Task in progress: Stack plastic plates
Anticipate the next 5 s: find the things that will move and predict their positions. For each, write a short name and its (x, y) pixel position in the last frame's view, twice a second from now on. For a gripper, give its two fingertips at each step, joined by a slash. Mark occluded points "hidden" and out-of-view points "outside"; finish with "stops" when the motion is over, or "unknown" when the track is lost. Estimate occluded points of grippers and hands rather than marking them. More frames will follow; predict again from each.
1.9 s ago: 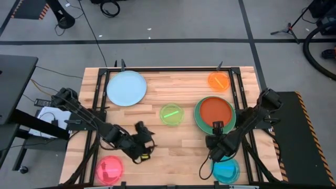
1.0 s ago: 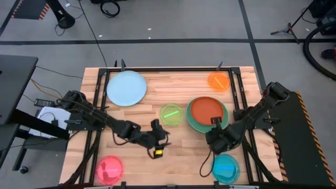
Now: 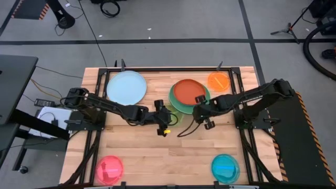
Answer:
rust-red plate: (190, 92) (189, 90) (189, 89) (187, 89) (186, 90) (172, 82) (158, 75) (125, 77) (119, 86) (121, 83) (123, 81)
large green plate: (190, 97) (190, 95) (190, 95) (188, 94) (186, 96) (171, 86) (155, 76) (129, 79) (122, 86) (125, 85) (126, 84)
robot's left gripper: (171, 111)/(172, 120) (173, 106)/(174, 115) (175, 99)/(176, 109) (176, 100)/(175, 108) (175, 103)/(174, 108) (174, 104)/(174, 106) (155, 93)/(155, 95) (135, 94)/(136, 96) (130, 102)/(131, 103) (133, 96)/(134, 97) (131, 98)/(133, 101)
robot's right gripper: (197, 113)/(197, 113) (199, 110)/(198, 109) (199, 110)/(199, 109) (198, 110)/(197, 110) (197, 110)/(196, 110) (195, 108)/(194, 105) stops

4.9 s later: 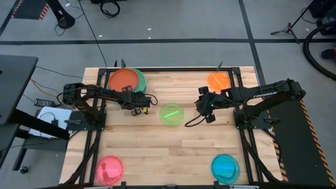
translucent pink plate: (109, 170) (109, 170) (109, 170) (109, 170) (109, 170) (109, 170) (109, 170) (109, 170) (110, 164) (111, 154) (133, 129)
robot's left gripper: (133, 97)/(134, 100) (133, 100)/(136, 107) (136, 163)/(141, 168) outside outside outside (121, 187)/(126, 188) (118, 179)/(125, 182) (114, 180)/(118, 182) (113, 170)/(113, 170) (137, 133)/(137, 133)
robot's right gripper: (196, 109)/(194, 103) (194, 115)/(193, 109) (180, 128)/(179, 122) (180, 131)/(179, 125) (183, 138)/(181, 132) (182, 134)/(180, 128) (181, 130)/(179, 124) (181, 130)/(179, 124) (181, 130)/(180, 124) (182, 126)/(180, 120) (177, 107)/(177, 101)

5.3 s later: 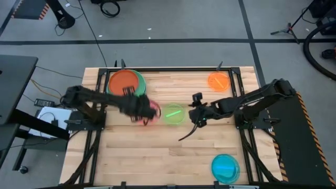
translucent pink plate: (148, 112) (147, 111) (146, 111) (147, 110) (147, 110) (147, 109) (156, 106) (169, 107) (173, 112) stops
robot's left gripper: (134, 101)/(134, 101) (147, 99)/(147, 100) (150, 109)/(152, 116) (151, 116)/(151, 122) (147, 117)/(148, 123) (148, 120)/(148, 122) (155, 119)/(155, 119) (170, 117)/(170, 117) (172, 123)/(172, 123) (172, 129)/(171, 133) (175, 140)/(175, 143)
robot's right gripper: (189, 111)/(188, 105) (198, 107)/(198, 102) (198, 106)/(198, 101) (198, 107)/(198, 101) (198, 105)/(198, 99) (198, 105)/(199, 100) (199, 105)/(200, 99) (200, 105)/(200, 99) (200, 107)/(200, 101) (201, 114)/(201, 108) (220, 149)/(219, 142)

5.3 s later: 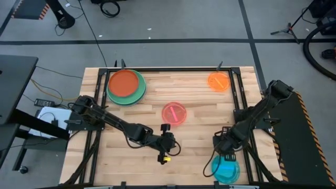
translucent blue plate: (225, 169) (225, 169) (225, 170) (224, 170) (217, 162) (194, 128) (180, 114) (174, 114) stops
robot's left gripper: (176, 143)/(176, 146) (177, 143)/(177, 146) (177, 143)/(177, 146) (171, 134)/(171, 137) (169, 138)/(169, 140) (166, 146)/(166, 148) (166, 143)/(167, 145) (155, 139)/(156, 141) (158, 151)/(158, 151) (159, 138)/(159, 138) (154, 133)/(154, 134)
robot's right gripper: (227, 153)/(226, 146) (228, 160)/(228, 153) (226, 158)/(227, 153) (227, 158)/(227, 157) (220, 150)/(220, 150) (201, 116)/(201, 116) (183, 105)/(183, 105) (182, 102)/(184, 99) (204, 90)/(207, 85) (211, 86)/(214, 82) (205, 85)/(208, 82)

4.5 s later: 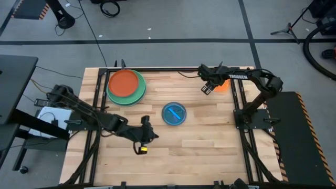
translucent orange plate: (218, 81) (218, 81) (218, 81) (218, 81) (222, 81) (224, 80) (227, 80) (225, 81) (201, 94) (176, 116) (174, 115)
robot's left gripper: (159, 138)/(159, 138) (154, 133)/(154, 134) (151, 124)/(151, 129) (146, 130)/(146, 135) (145, 131)/(144, 137) (144, 132)/(143, 138) (144, 130)/(144, 136) (145, 128)/(144, 134) (144, 126)/(144, 131) (147, 132)/(147, 138) (152, 131)/(152, 139)
robot's right gripper: (211, 86)/(214, 82) (205, 85)/(208, 82) (200, 77)/(205, 74) (200, 85)/(205, 82) (208, 88)/(212, 85) (211, 86)/(215, 83) (223, 89)/(225, 85) (225, 88)/(225, 87) (205, 100)/(205, 100) (186, 120)/(186, 120) (182, 121)/(181, 119)

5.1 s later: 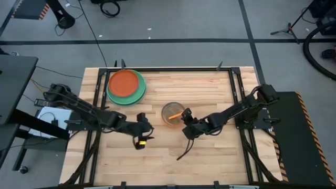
translucent pink plate: (174, 114) (174, 114) (174, 114) (173, 110) (172, 107) stops
translucent lime plate: (174, 114) (174, 114) (174, 114) (173, 110) (172, 107) stops
translucent blue plate: (174, 114) (174, 114) (174, 114) (173, 110) (172, 107) stops
translucent orange plate: (174, 114) (174, 114) (174, 113) (173, 110) (172, 106) stops
robot's left gripper: (154, 129)/(154, 138) (164, 123)/(164, 132) (172, 125)/(170, 132) (172, 120)/(171, 125) (171, 118)/(171, 119) (172, 116)/(172, 120) (175, 115)/(176, 120) (176, 113)/(177, 118) (178, 113)/(180, 122) stops
robot's right gripper: (183, 122)/(181, 119) (189, 123)/(187, 116) (191, 123)/(189, 116) (192, 123)/(190, 116) (192, 123)/(190, 116) (192, 124)/(190, 117) (192, 125)/(191, 117) (195, 134)/(194, 126) (193, 134)/(191, 126) stops

